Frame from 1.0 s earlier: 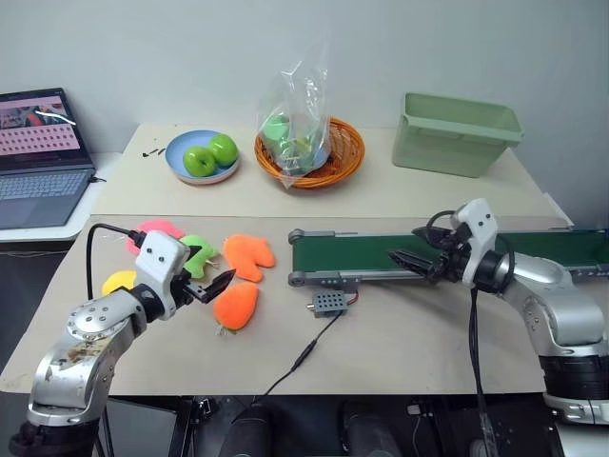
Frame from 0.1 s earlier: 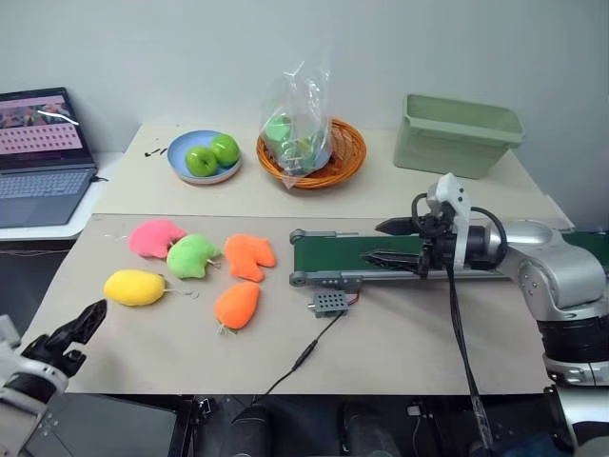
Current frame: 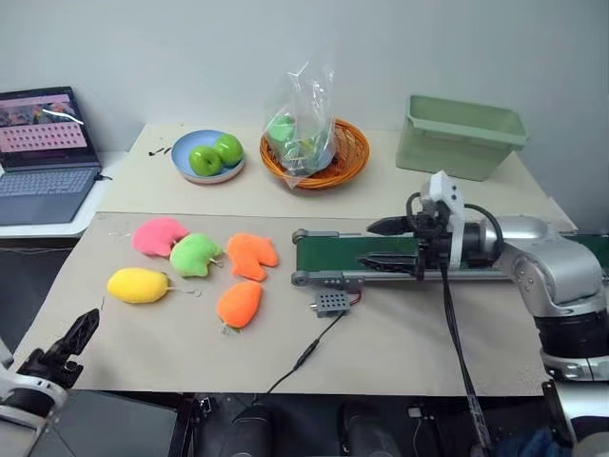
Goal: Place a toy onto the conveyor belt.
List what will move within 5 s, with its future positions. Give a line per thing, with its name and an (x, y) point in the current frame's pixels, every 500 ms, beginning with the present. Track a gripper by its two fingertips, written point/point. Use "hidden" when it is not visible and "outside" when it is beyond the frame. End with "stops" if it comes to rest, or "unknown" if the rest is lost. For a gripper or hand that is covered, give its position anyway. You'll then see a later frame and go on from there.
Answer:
yellow plush toy: (135, 287) (135, 287) (135, 287) (140, 283) (151, 273) (186, 169) (277, 205) (313, 227) (323, 241) (353, 244) (399, 241)
left gripper: (97, 308)/(98, 319) (100, 299)/(101, 309) (114, 287)/(116, 297) (125, 264)/(127, 275) (138, 263)/(139, 272) (178, 148)/(177, 162) (274, 193)/(282, 207) (304, 210)/(306, 227) (318, 233)/(323, 244) (331, 227)/(335, 248) (289, 203)/(306, 241)
right gripper: (366, 228)/(356, 260) (360, 234)/(353, 268) (365, 230)/(357, 265) (370, 228)/(359, 263) (373, 225)/(361, 258) (377, 219)/(364, 252) (388, 222)/(371, 254) (405, 227)/(386, 259) (409, 225)/(388, 257) (409, 223)/(391, 256) (406, 220)/(387, 254)

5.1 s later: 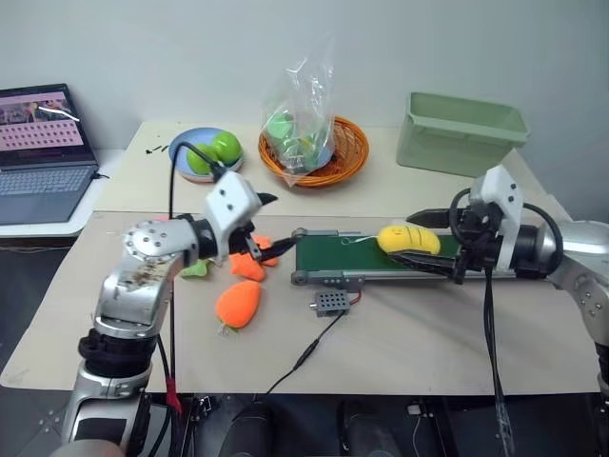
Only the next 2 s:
yellow plush toy: (408, 241) hidden hidden hidden (590, 234)
left gripper: (278, 198)/(299, 239) (243, 209)/(272, 242) (218, 226)/(251, 255) (209, 225)/(244, 251) (209, 218)/(244, 243)
right gripper: (405, 219)/(386, 254) (396, 220)/(380, 254) (390, 221)/(375, 253) (388, 221)/(373, 251) (392, 217)/(376, 247)

